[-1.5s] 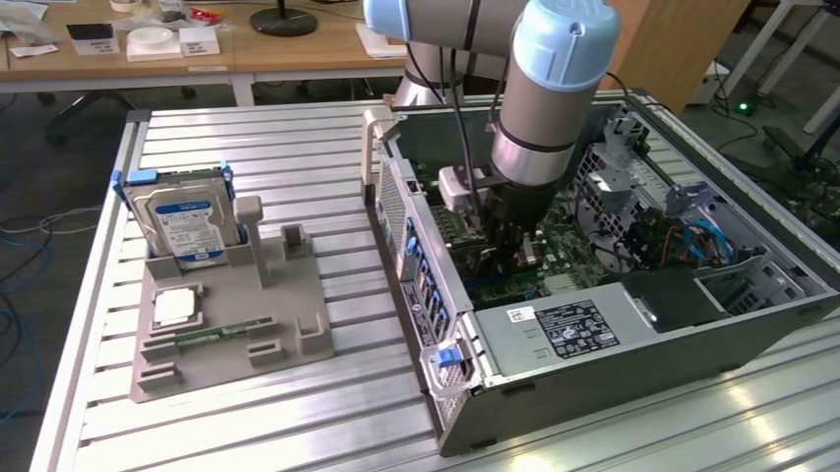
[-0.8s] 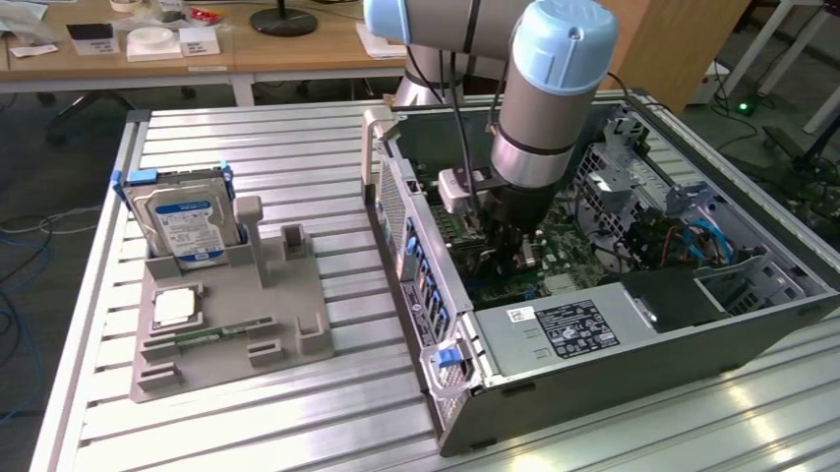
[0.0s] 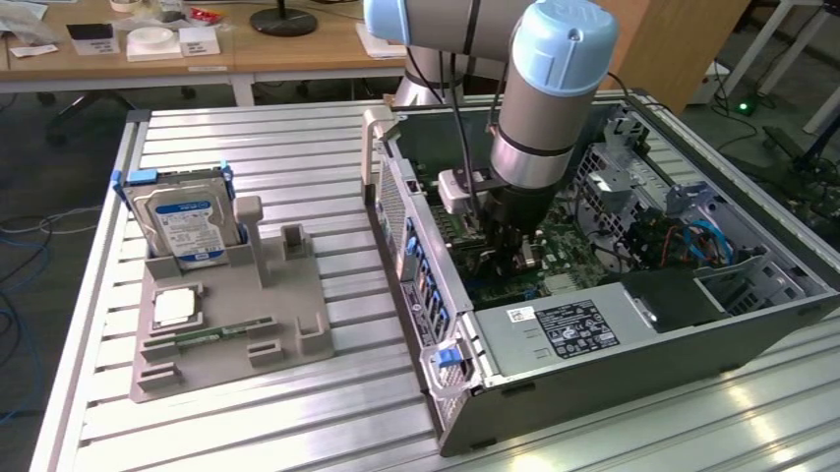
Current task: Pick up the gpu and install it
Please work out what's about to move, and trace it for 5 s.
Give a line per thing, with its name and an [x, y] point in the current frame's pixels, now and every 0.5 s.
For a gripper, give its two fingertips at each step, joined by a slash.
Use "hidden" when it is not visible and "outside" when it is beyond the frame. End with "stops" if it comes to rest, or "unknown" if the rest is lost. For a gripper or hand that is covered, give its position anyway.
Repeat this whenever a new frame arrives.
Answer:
gripper: [490, 269]/[495, 280] [490, 269]/[495, 280] [490, 270]/[495, 281] [490, 270]/[495, 281] [490, 270]/[495, 281] [489, 270]/[494, 281] [486, 273]/[491, 284] [486, 273]/[491, 284] [485, 269]/[491, 282] [489, 257]/[496, 273] [493, 246]/[500, 261]

